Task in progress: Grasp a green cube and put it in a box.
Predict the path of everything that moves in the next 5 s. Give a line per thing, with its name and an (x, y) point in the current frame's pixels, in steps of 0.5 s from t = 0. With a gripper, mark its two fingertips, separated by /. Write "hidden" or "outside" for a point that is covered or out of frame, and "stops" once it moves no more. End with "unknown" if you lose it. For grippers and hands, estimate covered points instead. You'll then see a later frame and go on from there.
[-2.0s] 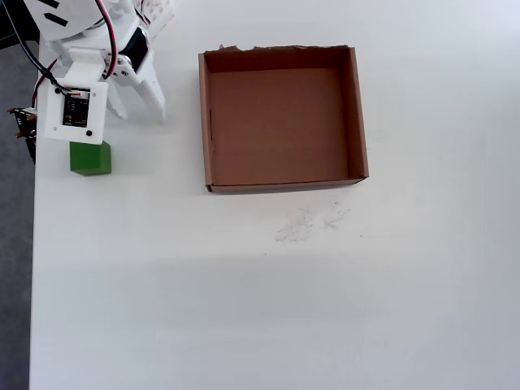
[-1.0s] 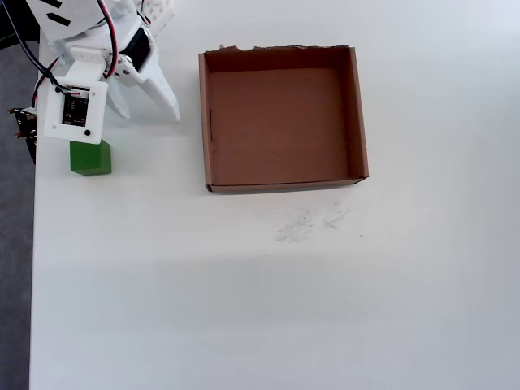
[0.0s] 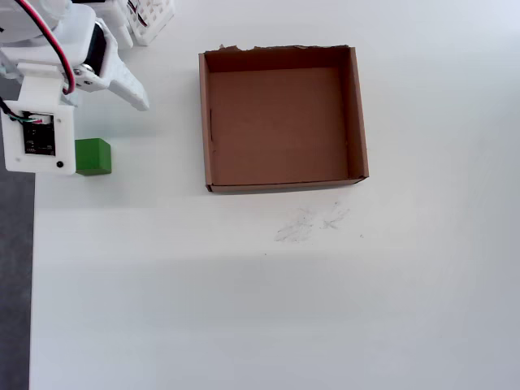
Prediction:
green cube: (90, 157) (90, 157) (93, 156) (95, 156) (95, 156) (104, 159) (119, 165) (162, 144) (204, 123) (246, 102) (247, 104)
gripper: (89, 115)/(123, 119) (56, 160)/(97, 159) (82, 167)/(116, 164) (86, 166)/(108, 165) (87, 167)/(98, 167) (86, 167)/(95, 167) (109, 179)/(119, 179) (213, 159)/(224, 159) (243, 130)/(251, 129) (231, 117)/(246, 115) (196, 147)/(225, 146)

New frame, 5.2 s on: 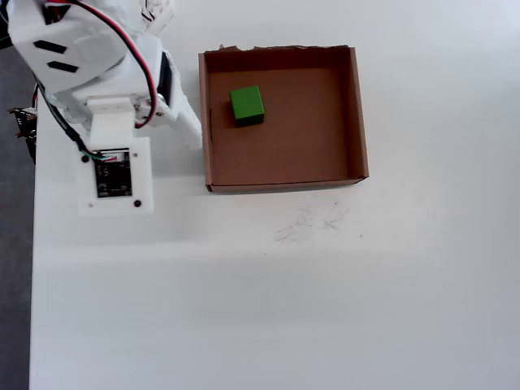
gripper: (141, 162)/(165, 162) (118, 130)/(131, 129) (117, 124)/(130, 124) (113, 118)/(126, 118) (114, 116)/(126, 116) (114, 115)/(127, 116) stops

